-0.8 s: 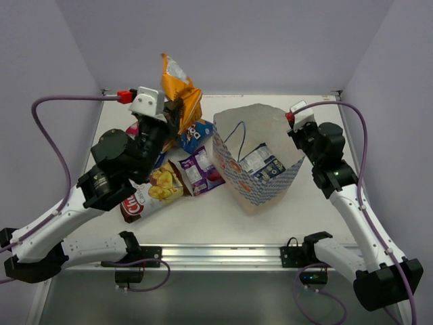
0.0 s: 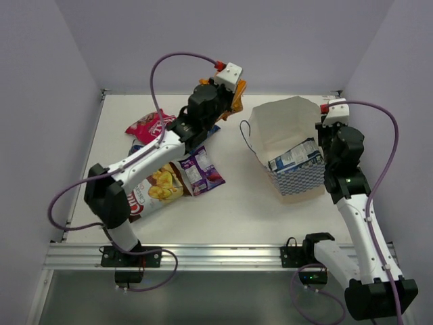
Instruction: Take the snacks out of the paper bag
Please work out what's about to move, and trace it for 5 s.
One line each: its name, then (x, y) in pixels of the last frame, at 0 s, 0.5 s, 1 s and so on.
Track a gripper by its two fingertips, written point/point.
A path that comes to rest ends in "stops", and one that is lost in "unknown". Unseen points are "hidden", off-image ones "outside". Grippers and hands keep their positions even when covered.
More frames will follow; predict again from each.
orange snack bag: (223, 100) (226, 126) (228, 141) stops
blue and white snack bag: (296, 162) (297, 161) (294, 157) (292, 156) (290, 159) stops
checkered paper bag: (290, 148) (291, 146) (279, 148) (276, 153) (273, 157) (272, 158) (270, 156) (269, 156) (270, 153) (269, 153) (268, 157)
robot's left gripper: (233, 85)/(233, 85) (233, 117)/(233, 117) (203, 105)/(226, 112) (240, 125)/(259, 144) (258, 145)/(280, 156) (263, 142)/(283, 155) (271, 135)/(286, 152) (285, 145)/(289, 150) (277, 143)/(277, 143) (278, 131)/(292, 149) (276, 129)/(291, 145)
robot's right gripper: (329, 121)/(329, 121) (324, 123)/(324, 123) (313, 119)/(313, 119) (298, 115)/(298, 114) (290, 120)/(291, 120) (286, 125)/(286, 125) (282, 129)/(282, 129) (280, 131)/(280, 131) (283, 130)/(283, 130) (280, 132)/(280, 131) (273, 136)/(273, 136)

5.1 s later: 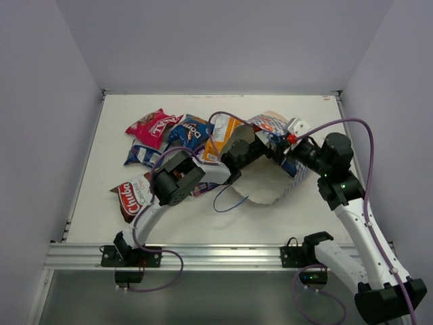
blue and white snack bag: (288, 156) (286, 156) (284, 156) (277, 159) (245, 160) (220, 191) (215, 209) stops
checkered paper bag: (267, 158) (267, 158) (269, 156) (286, 145) (306, 144) (297, 139) (289, 134) (298, 137) stops
robot's left gripper: (276, 128)/(291, 144) (288, 134)/(297, 153) (292, 147)/(292, 147) (272, 151)/(272, 151) (232, 124)/(232, 124) (215, 190)/(215, 190) (211, 178)/(227, 192) (198, 129)/(221, 140) (153, 109)/(183, 114) (75, 116)/(112, 113) (65, 143)/(101, 140)
robot's right gripper: (272, 137)/(272, 137) (268, 140)/(268, 140) (268, 139)/(269, 139) (292, 128)/(292, 128) (310, 126)/(310, 126) (315, 112)/(315, 112) (317, 105)/(317, 105) (322, 112)/(332, 116) (339, 94)/(369, 102) (362, 137)/(404, 139) (353, 159)/(391, 160)

